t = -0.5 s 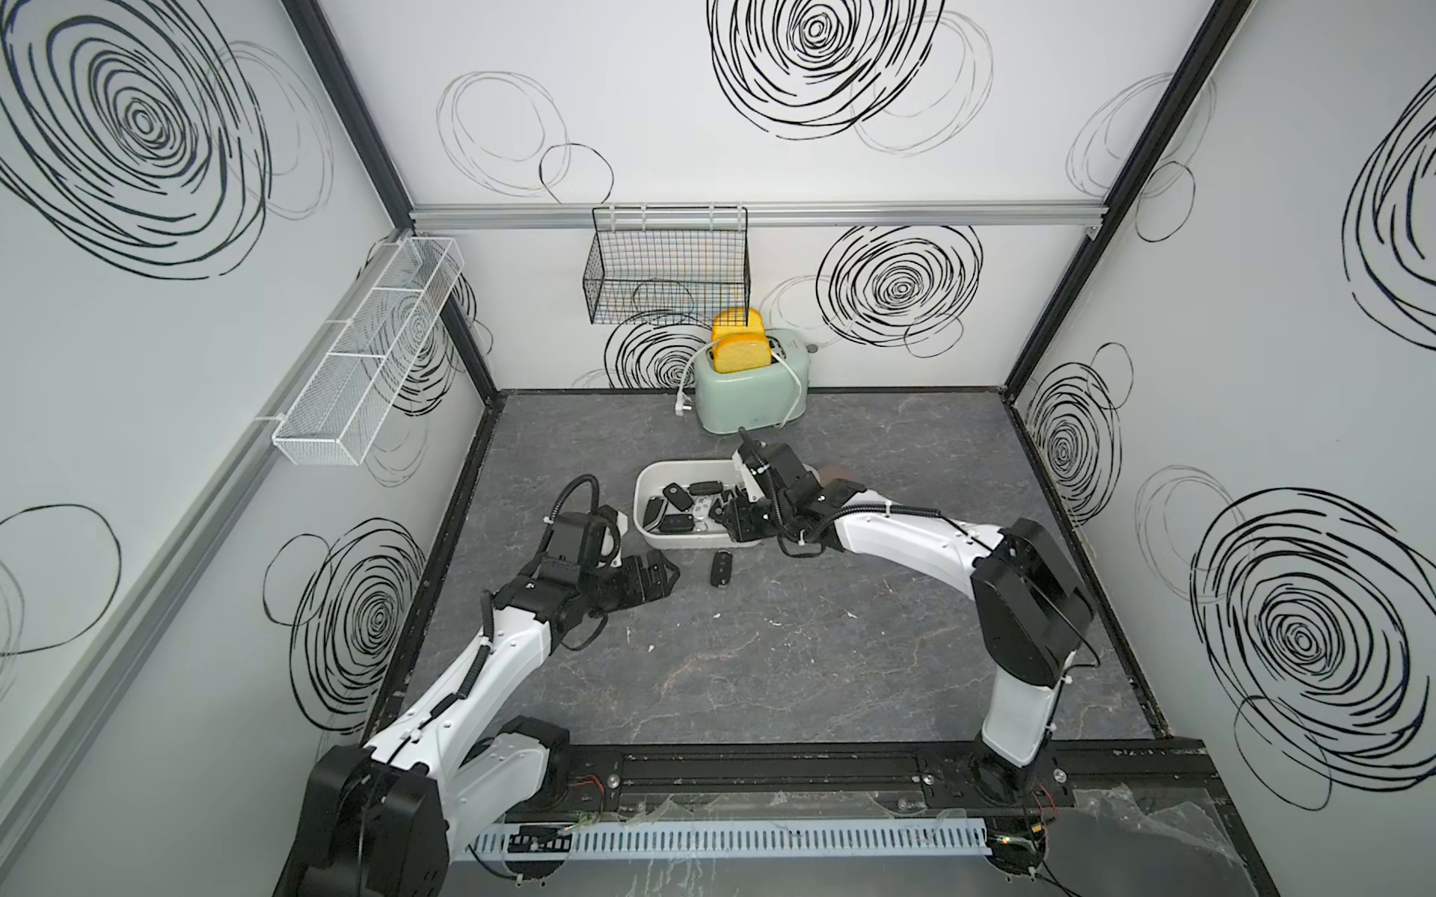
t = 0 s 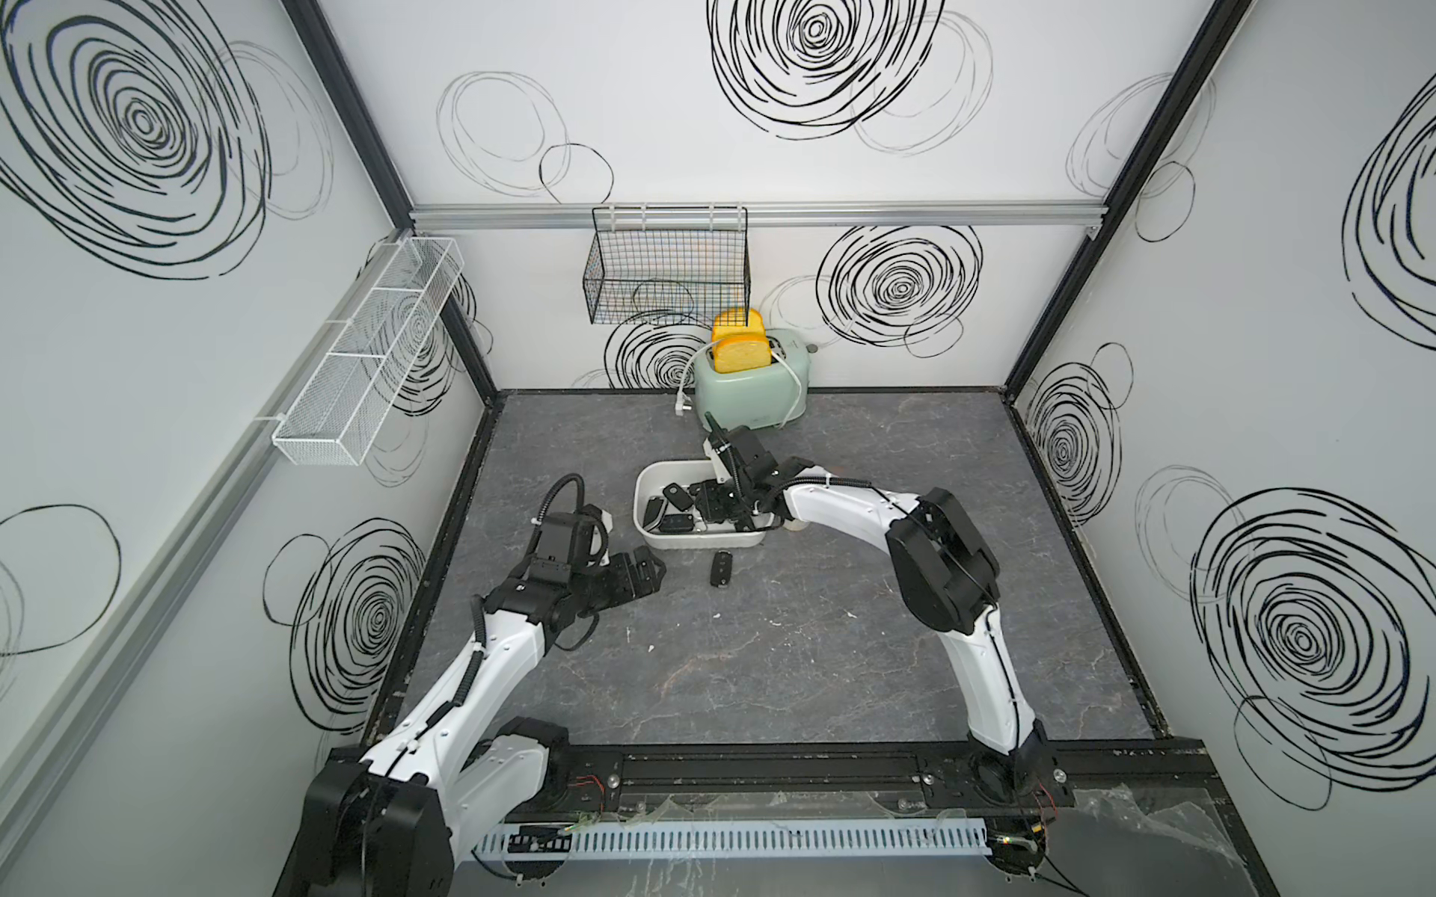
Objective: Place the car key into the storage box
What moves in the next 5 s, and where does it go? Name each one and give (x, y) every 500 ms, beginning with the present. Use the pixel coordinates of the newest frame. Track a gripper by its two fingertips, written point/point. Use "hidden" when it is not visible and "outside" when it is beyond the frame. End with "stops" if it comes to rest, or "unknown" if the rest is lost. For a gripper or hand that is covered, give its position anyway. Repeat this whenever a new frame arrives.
left gripper: (662, 581)/(655, 556) (672, 588)/(667, 564) (681, 594)/(678, 572) (711, 619)/(711, 599) (722, 605)/(725, 587) (731, 592)/(738, 576) (727, 592)/(734, 579) (717, 595)/(724, 579) (698, 572)/(702, 554) (703, 523)/(703, 507) (705, 523)/(705, 505)
right gripper: (696, 507)/(691, 487) (708, 513)/(706, 491) (721, 518)/(720, 496) (752, 561)/(747, 540) (774, 583)/(767, 561) (794, 603)/(785, 581) (792, 601)/(783, 581) (788, 594)/(779, 574) (783, 576)/(772, 556) (782, 553)/(773, 533) (801, 549)/(795, 526)

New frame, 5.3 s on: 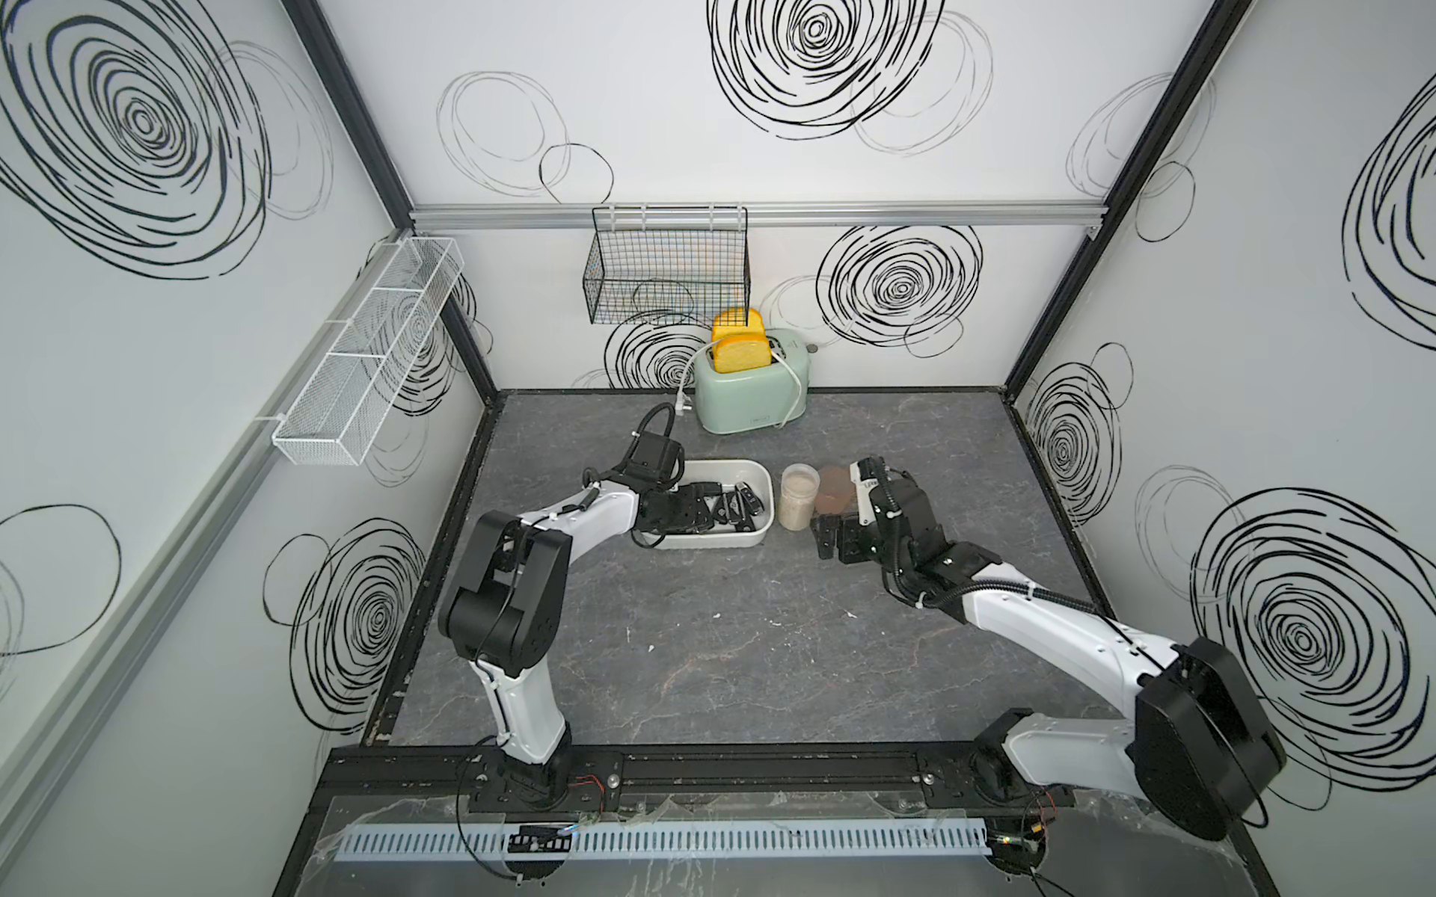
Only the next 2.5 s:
left gripper: (707, 525)/(707, 502) (700, 498)/(696, 466) (669, 503)/(641, 486) (639, 509)/(585, 505) (610, 514)/(534, 523) (612, 519)/(536, 528)
right gripper: (819, 552)/(817, 525) (918, 554)/(913, 525) (922, 542)/(944, 526) (925, 529)/(974, 528) (929, 518)/(1003, 529) (929, 518)/(1003, 529)

